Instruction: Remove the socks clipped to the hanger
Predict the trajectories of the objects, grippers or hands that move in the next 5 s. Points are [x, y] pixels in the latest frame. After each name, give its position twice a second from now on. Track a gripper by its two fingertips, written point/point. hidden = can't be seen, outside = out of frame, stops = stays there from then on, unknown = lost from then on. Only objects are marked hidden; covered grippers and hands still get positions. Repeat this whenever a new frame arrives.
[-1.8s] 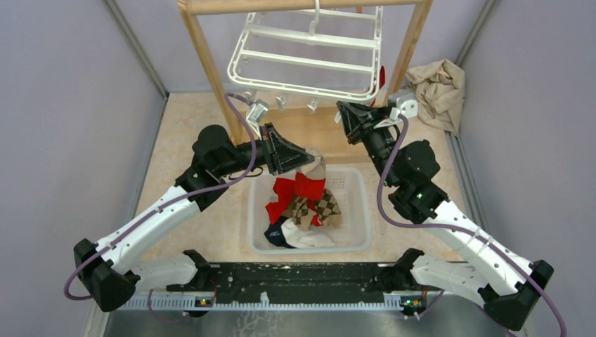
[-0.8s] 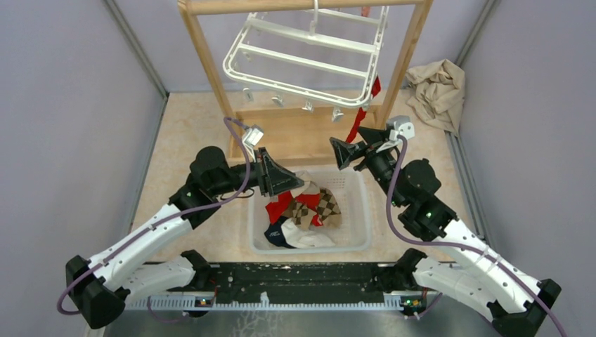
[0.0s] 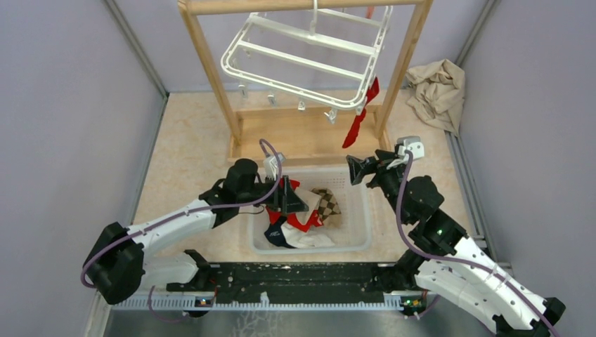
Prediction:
red sock with white motif: [361, 114] [363, 113] [364, 112] [365, 111] [361, 112] [360, 114] [359, 115] [355, 116] [348, 123] [346, 130] [346, 131]
robot's left gripper: [299, 205]/[308, 208] [296, 206]/[310, 209] [288, 201]/[303, 205] [286, 201]/[302, 204] [286, 199]/[302, 203] [286, 198]/[302, 203] [287, 195]/[303, 200] [295, 182]/[311, 187] [303, 166]/[318, 173] [312, 156]/[327, 164] [321, 153]/[334, 162]
robot's right gripper: [349, 155]/[376, 149] [349, 157]/[377, 153] [348, 155]/[376, 153] [355, 141]/[378, 142] [347, 133]/[366, 132] [343, 127]/[360, 126] [349, 126]/[352, 125] [348, 123]/[348, 123] [339, 132]/[339, 132] [338, 141]/[338, 141] [339, 141]/[339, 141]

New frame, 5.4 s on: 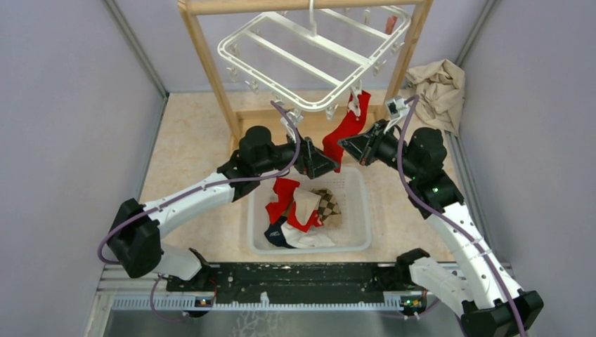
robot's left gripper: [327, 154]/[339, 164] [334, 152]/[339, 158] [338, 155]/[338, 156] [335, 154]/[335, 154] [331, 157]/[331, 157] stops
robot's right gripper: [339, 140]/[339, 139] [338, 139]/[339, 139] [339, 139]/[339, 139] [342, 142]/[344, 141] [343, 146]/[354, 142] [350, 139]/[376, 129] [361, 116]/[391, 106] [355, 104]/[380, 94] [347, 98]/[370, 89] [345, 89]/[365, 81] [345, 85]/[363, 77]

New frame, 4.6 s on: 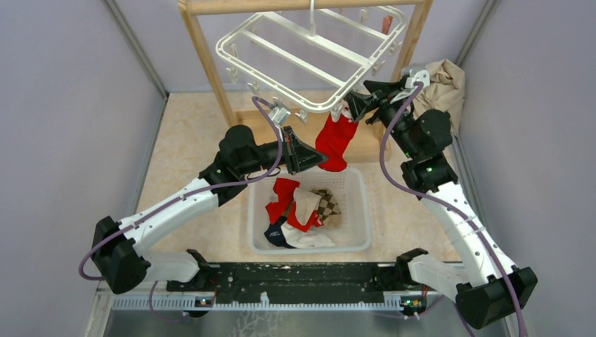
red sock with white motif: [338, 135] [338, 135] [338, 134] [312, 172] [321, 160] [320, 168] [314, 172] [313, 171] [314, 174] [319, 176] [330, 185]
robot's left gripper: [328, 157]/[328, 157] [327, 157]/[327, 157] [327, 158]/[327, 158] [327, 158]/[327, 158] [326, 157]/[326, 157] [324, 157]/[324, 157] [320, 159]/[320, 159] [320, 161]/[320, 161] [321, 161]/[321, 161] [330, 168]/[330, 168] [338, 180]/[338, 180]
robot's right gripper: [345, 89]/[364, 80] [344, 84]/[363, 76] [348, 81]/[358, 76] [351, 78]/[353, 78] [351, 79]/[353, 78] [351, 79]/[353, 78] [350, 82]/[352, 81] [345, 88]/[358, 82] [346, 104]/[367, 97] [356, 125]/[378, 122] [360, 136]/[383, 134]

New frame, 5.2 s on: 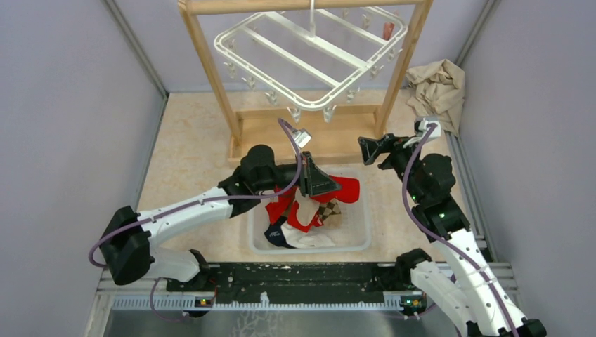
red sock with white motif: [335, 190] [340, 209] [341, 224] stops
robot's left gripper: [341, 186]/[341, 186] [335, 208]/[336, 209] [329, 220]/[334, 225] [320, 213]/[332, 224] [316, 193]/[332, 205] [280, 149]/[301, 155] [247, 139]/[271, 142] [229, 136]/[255, 138] [219, 147]/[244, 145] [214, 160]/[239, 157] [205, 164]/[231, 163]
robot's right gripper: [361, 136]/[384, 135] [361, 138]/[384, 137] [360, 140]/[383, 139] [358, 144]/[381, 142] [344, 151]/[368, 145] [338, 140]/[362, 132] [343, 137]/[369, 128] [356, 134]/[384, 128] [386, 141]/[415, 144] [396, 169]/[424, 176] [398, 164]/[426, 173]

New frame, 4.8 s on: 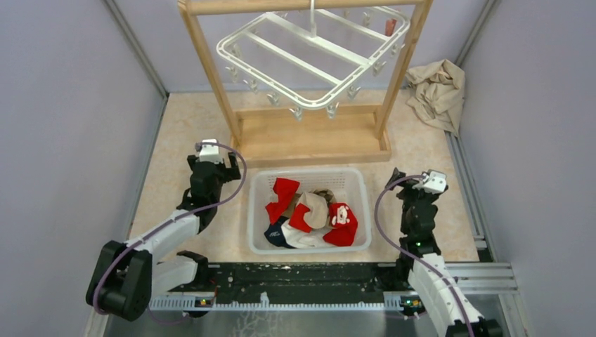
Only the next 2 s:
robot's right gripper: [397, 168]/[425, 176] [399, 159]/[427, 168] [392, 163]/[419, 169] [387, 160]/[415, 164] [385, 162]/[412, 164]

